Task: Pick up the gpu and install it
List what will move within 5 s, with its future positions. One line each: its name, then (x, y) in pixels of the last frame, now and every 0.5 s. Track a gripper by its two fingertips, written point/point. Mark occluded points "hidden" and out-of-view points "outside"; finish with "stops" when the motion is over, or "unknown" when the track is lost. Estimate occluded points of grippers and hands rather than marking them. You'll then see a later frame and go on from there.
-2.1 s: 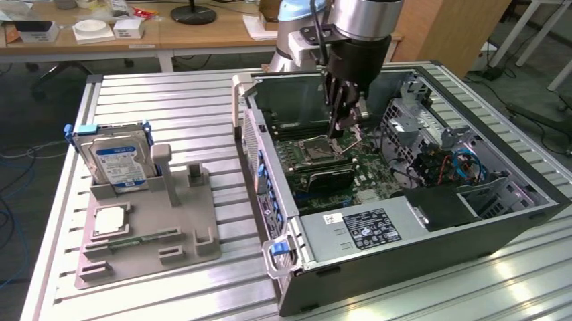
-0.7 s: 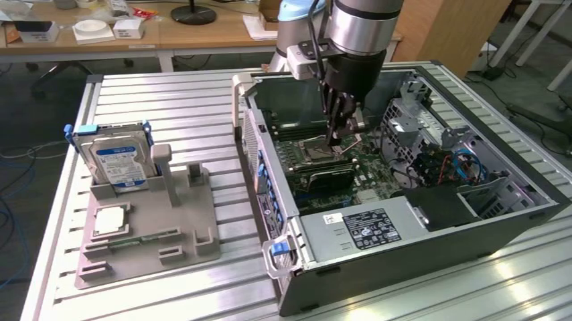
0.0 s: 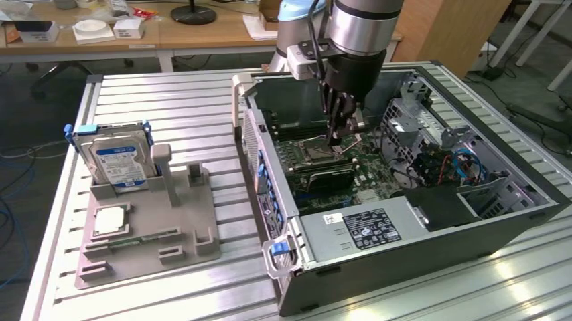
gripper: (332, 145)/(332, 145) (332, 145)/(332, 145) (328, 146)/(328, 146) (324, 147)/(324, 147) (318, 148)/(318, 148) (314, 148)/(314, 148) (311, 148)/(311, 148) (308, 151)/(309, 152) (303, 155)/(303, 155) (295, 157)/(295, 157) (290, 160)/(290, 160)

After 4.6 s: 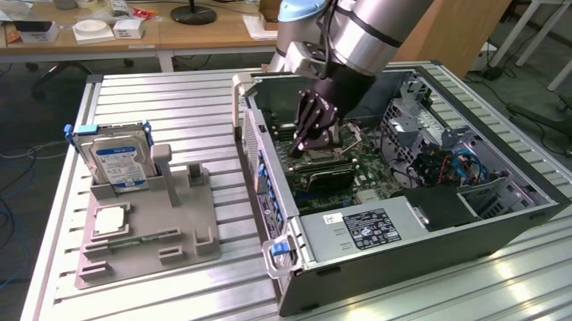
gripper: (294, 157)/(294, 157) (289, 160)/(289, 160) (288, 159)/(288, 159) (284, 161)/(284, 161) (282, 161)/(282, 161) (280, 161)/(280, 161) (280, 161)/(280, 161) (281, 163)/(281, 164) stops

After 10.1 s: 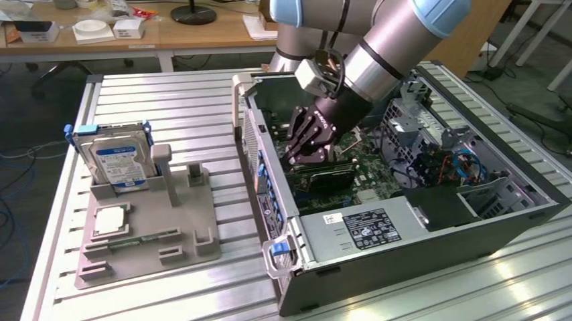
gripper: (283, 171)/(283, 171) (285, 167)/(285, 167) (284, 166)/(284, 166) (282, 166)/(282, 166) (282, 168)/(282, 168) (281, 168)/(281, 168) (280, 169)/(281, 169) (281, 171)/(281, 171) (283, 171)/(283, 171) (289, 172)/(289, 172) (296, 173)/(296, 174)

